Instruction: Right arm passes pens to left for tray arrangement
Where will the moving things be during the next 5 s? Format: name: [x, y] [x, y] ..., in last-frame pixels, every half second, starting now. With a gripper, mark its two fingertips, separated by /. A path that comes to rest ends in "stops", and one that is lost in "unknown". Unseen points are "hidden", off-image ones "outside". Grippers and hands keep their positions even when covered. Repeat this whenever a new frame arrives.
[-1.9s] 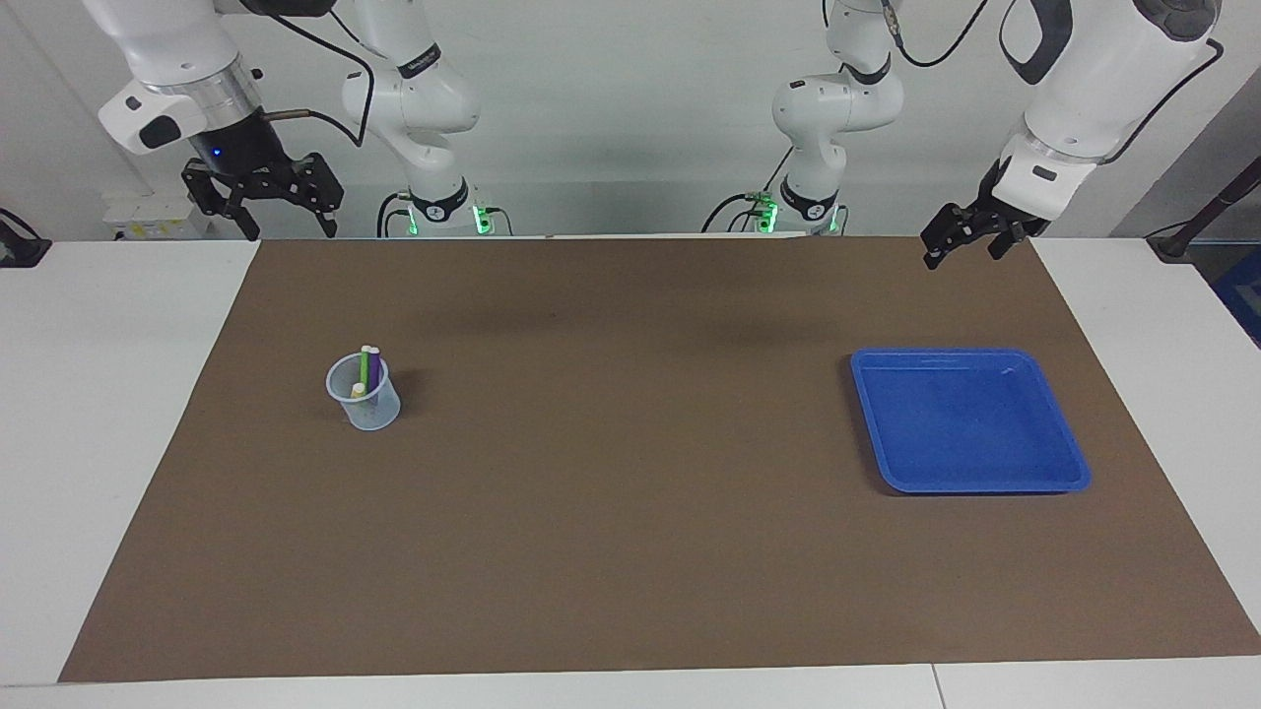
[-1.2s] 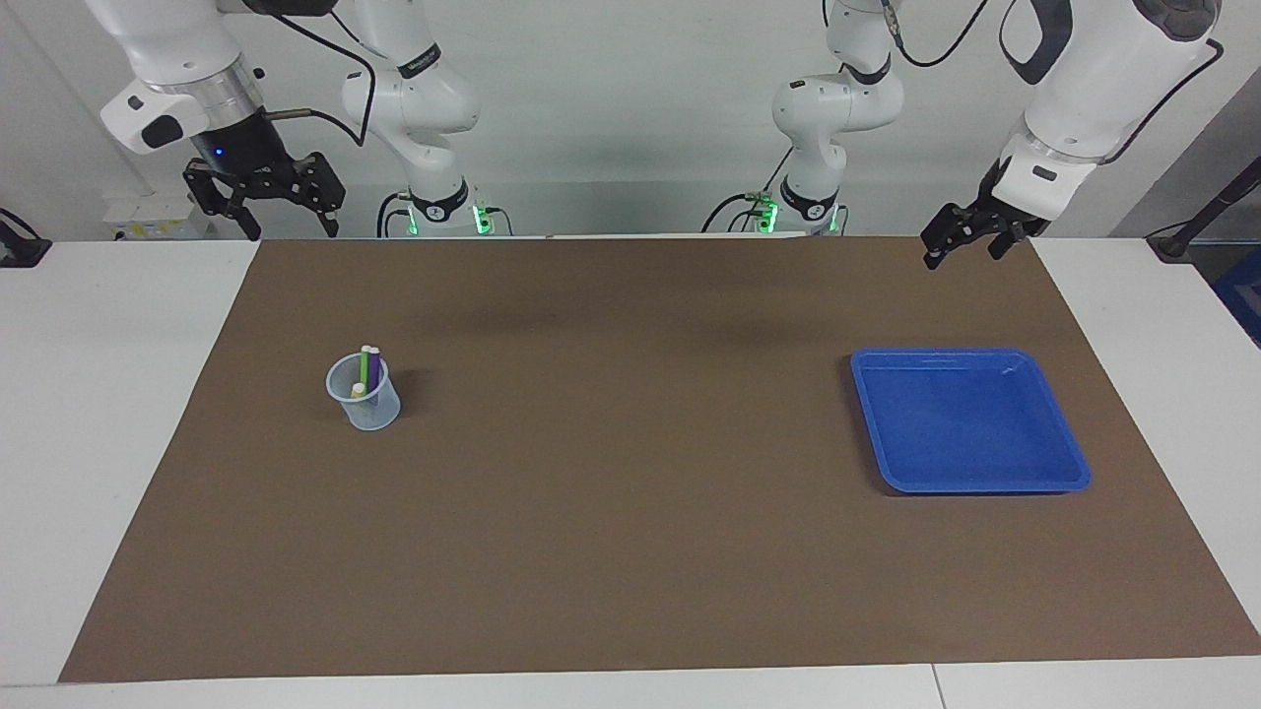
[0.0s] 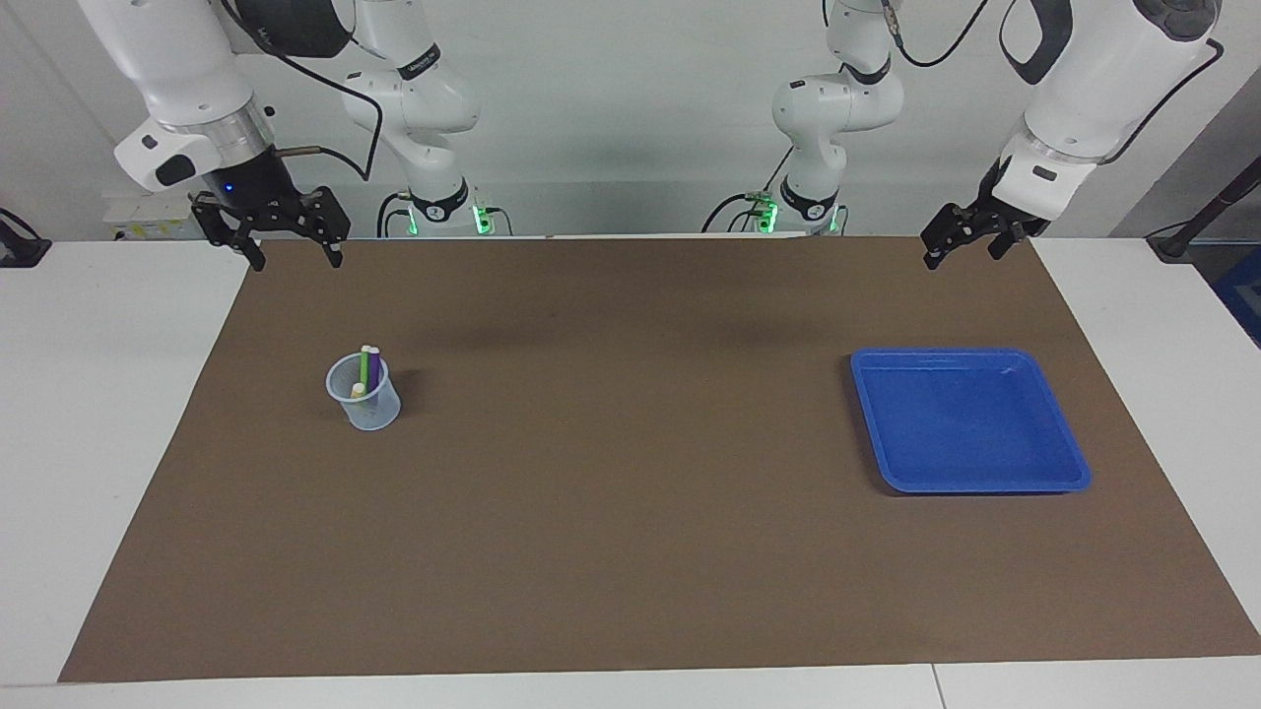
robot's right gripper: [263, 265]/[336, 263] [274, 300]/[344, 297] [291, 336]/[360, 332] [308, 373]/[375, 368] [321, 391]/[385, 386] [333, 390]/[394, 386] [338, 396]/[388, 392] [337, 392]/[384, 389] [341, 394]/[377, 391] [350, 395]/[365, 394] [351, 391]/[363, 391]

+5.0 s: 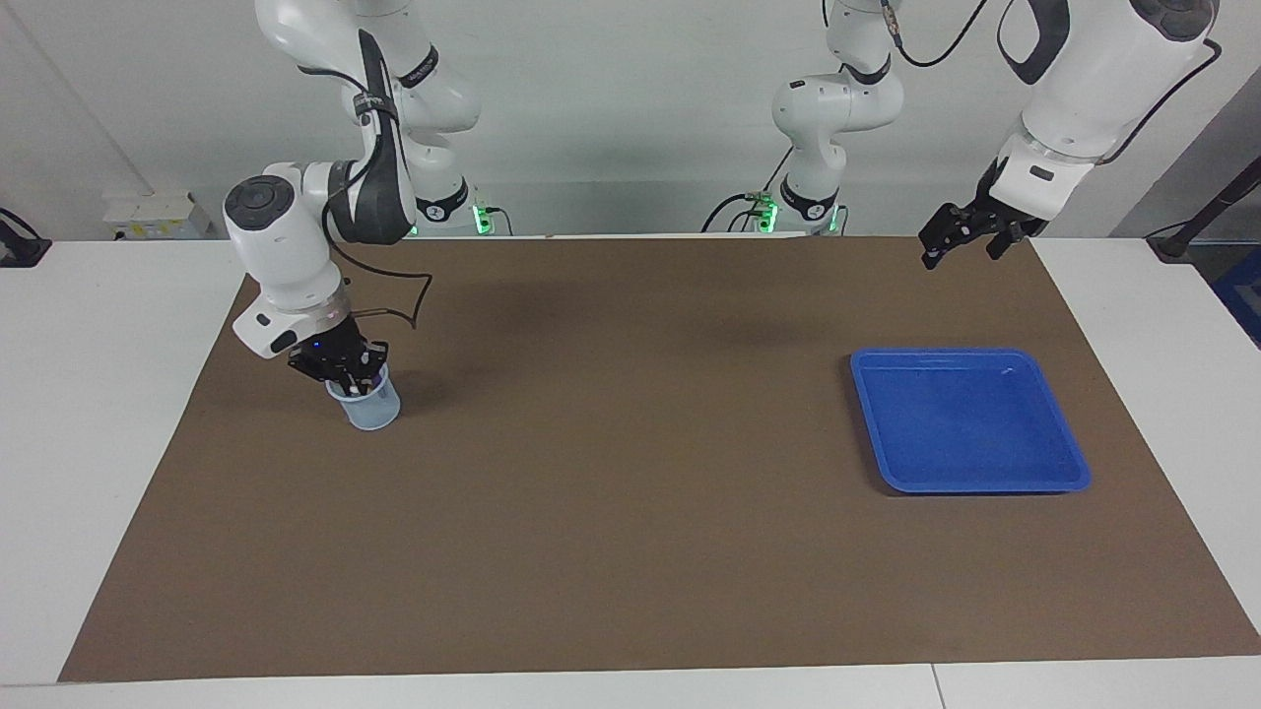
yellow pen: [365, 398] [352, 379] [340, 343] [336, 311] [368, 294] [425, 284] [477, 270] [543, 254] [593, 246] stops
robot's left gripper: [932, 264]/[991, 254] [928, 263]/[988, 254] [926, 263]/[986, 253] [904, 267]/[955, 245] [876, 270]/[906, 235] [822, 273]/[832, 227] [789, 287]/[770, 237] [718, 274]/[688, 227] [650, 253]/[617, 209] [628, 250]/[589, 209] [613, 268]/[581, 231]
robot's right gripper: [351, 392]/[363, 391] [340, 377]/[352, 376] [327, 350]/[340, 349] [309, 311]/[322, 310] [338, 293]/[350, 293] [392, 284]/[401, 284] [443, 271]/[450, 271] [507, 259]/[514, 259] [552, 250]/[558, 251] stops

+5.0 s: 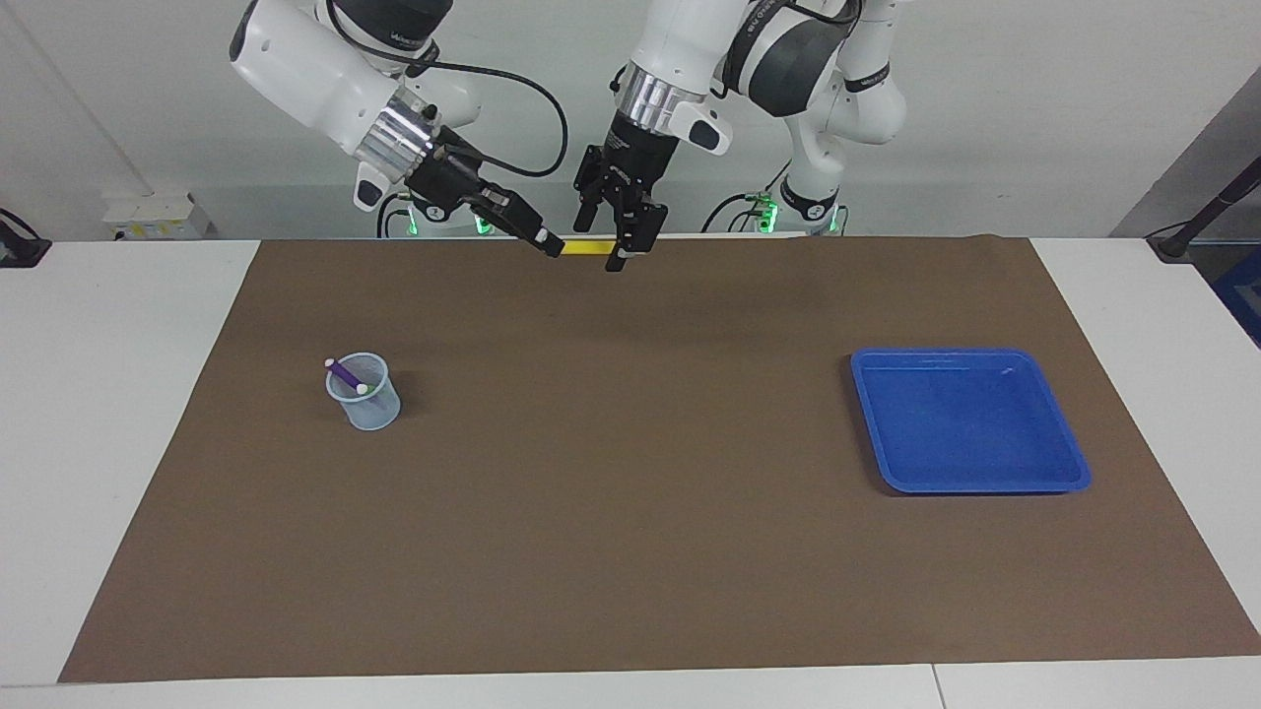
yellow pen: [595, 246] [595, 246] [597, 246] [596, 245] [595, 244] [589, 240] [582, 241] [623, 270] [705, 315] [823, 340] [924, 337]
robot's left gripper: [613, 269]/[581, 231] [605, 258]/[580, 225] [605, 257]/[588, 234] [604, 252]/[598, 245] [603, 252]/[598, 245] [594, 247]/[589, 240] [592, 249]/[587, 242] [629, 278]/[625, 271] [712, 326]/[708, 318] [833, 355]/[831, 346] [933, 349]/[934, 342]
robot's right gripper: [556, 250]/[561, 250] [556, 250]/[561, 250] [558, 250]/[563, 251] [558, 248]/[563, 249] [557, 248]/[562, 249] [548, 243]/[567, 246] [505, 264]/[548, 254] [424, 296]/[481, 281] [371, 321]/[434, 304] [352, 355]/[414, 338] [342, 391]/[404, 374]

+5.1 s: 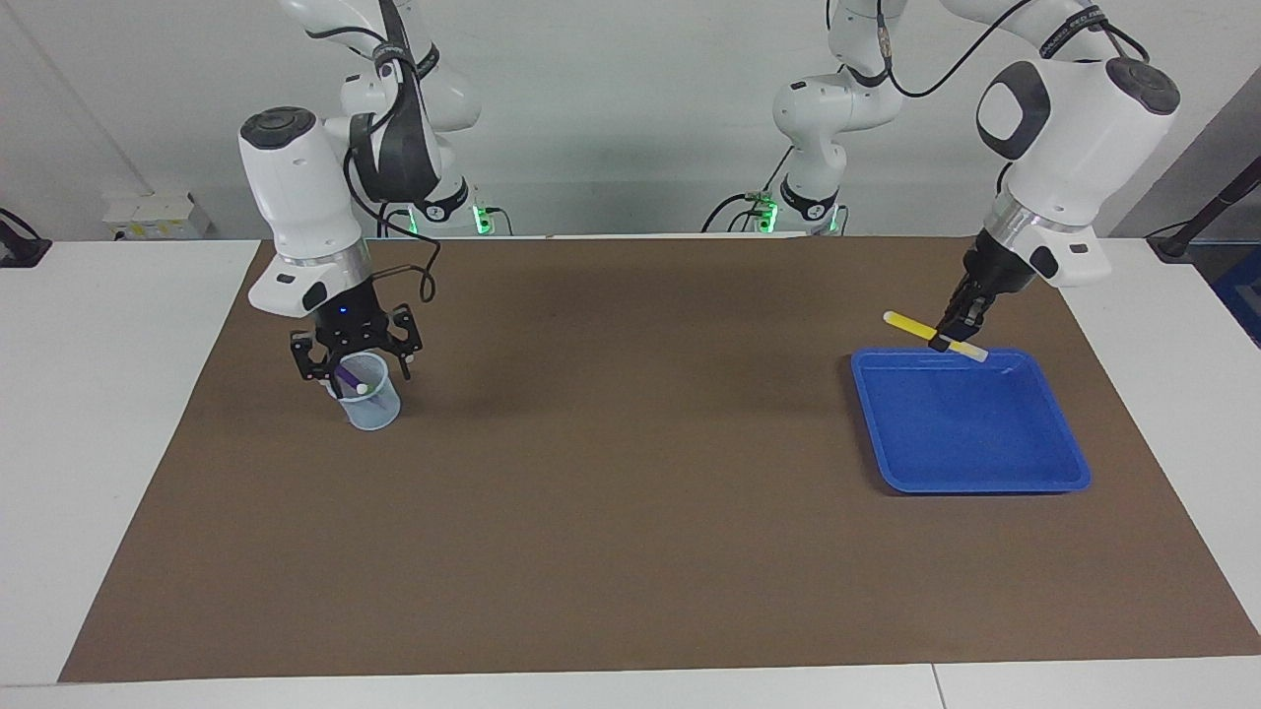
yellow pen: [934, 337] [964, 329] [1001, 332] [1021, 364] [1023, 375] [1006, 400] [1003, 407] [996, 414] stops
green pen: [366, 400] [366, 400] [366, 400] [366, 400] [366, 400] [366, 400] [366, 400] hidden hidden hidden [367, 316]
robot's left gripper: [939, 347]/[942, 340] [963, 339]/[970, 334] [1000, 337]/[1010, 336] [1012, 368]/[1023, 368] [1017, 380]/[1026, 380] [1003, 410]/[1012, 408] [1002, 415]/[1010, 413] [992, 416]/[1021, 411] [985, 414]/[1024, 407] [959, 410]/[1002, 393] [908, 399]/[943, 371]
robot's right gripper: [343, 395]/[404, 378] [341, 408]/[401, 392] [341, 405]/[397, 390] [342, 404]/[389, 391] [345, 401]/[383, 390] [355, 398]/[375, 392] [359, 397]/[370, 393] [351, 383]/[363, 380] [340, 363]/[352, 360] [328, 336]/[341, 333] [344, 318]/[357, 316]

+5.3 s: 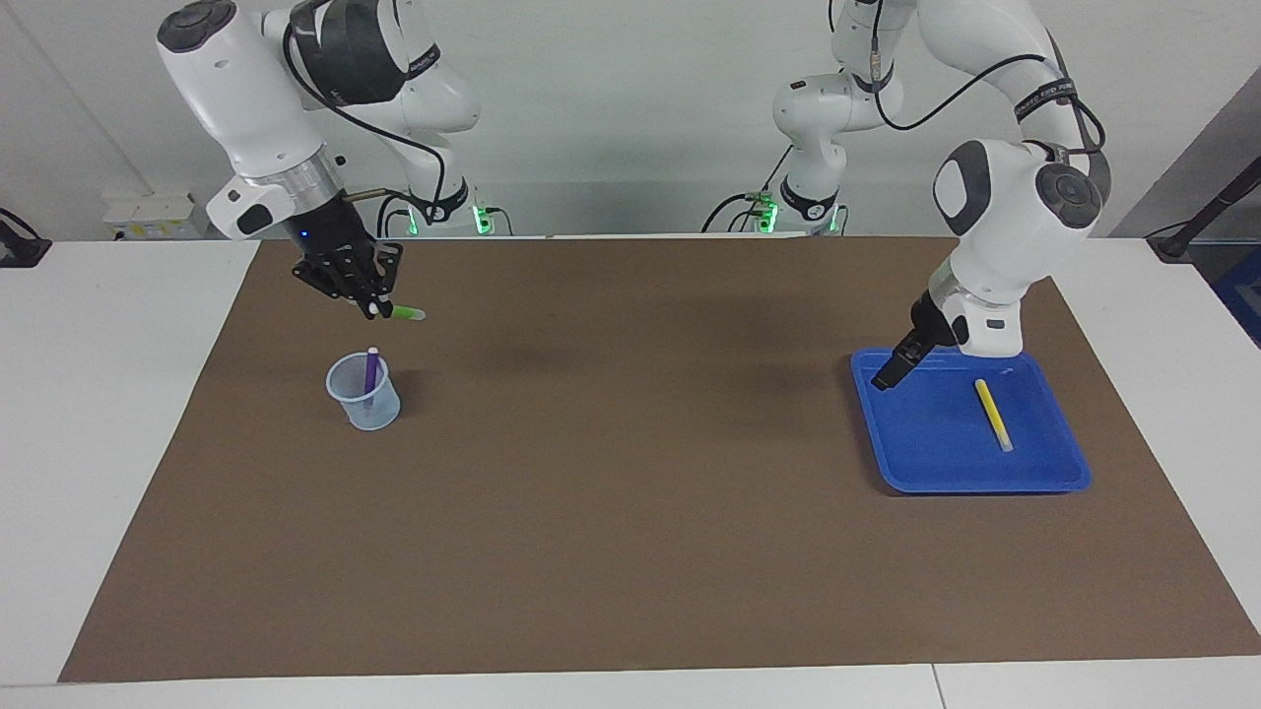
green pen: [396, 311] [474, 293] [522, 278] [577, 277] [588, 274] stops
robot's left gripper: [881, 386]/[909, 352] [817, 380]/[824, 333] [781, 364]/[768, 311] [716, 322]/[694, 269] [645, 281]/[620, 231] [621, 278]/[588, 235] [611, 289]/[586, 254] [607, 288]/[591, 265] [606, 285]/[594, 267] [601, 277]/[596, 269] [599, 275]/[594, 267]
robot's right gripper: [374, 315]/[386, 313] [446, 298]/[456, 299] [485, 284]/[490, 287] [539, 282]/[543, 286] [550, 278]/[553, 283] stops

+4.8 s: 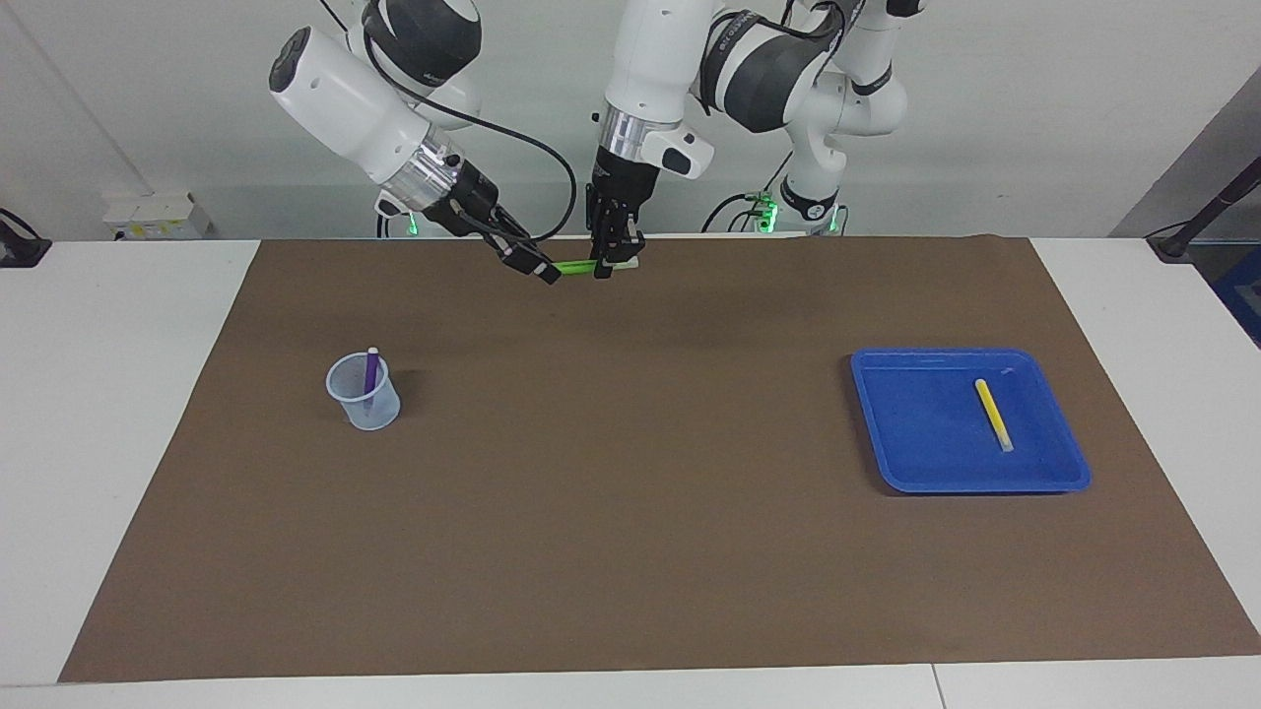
green pen: [589, 266] [586, 263] [634, 300] [779, 354] [897, 359] [974, 360] [988, 387] [975, 399] [963, 408] [951, 412] [948, 412]
robot's left gripper: [601, 277]/[596, 269] [595, 273]/[590, 265] [645, 310]/[642, 302] [790, 371]/[788, 361] [911, 371]/[913, 362] [987, 368]/[995, 364] [982, 403]/[993, 402] [968, 418]/[979, 417] [957, 420]/[968, 420] [948, 421]/[966, 421] [962, 414]/[995, 411]
robot's right gripper: [553, 272]/[556, 278] [552, 266]/[561, 281] [539, 255]/[562, 279] [475, 283]/[520, 289] [421, 305]/[481, 300] [373, 332]/[438, 320] [353, 345]/[419, 332] [349, 358]/[412, 346] [350, 371]/[407, 360] stops

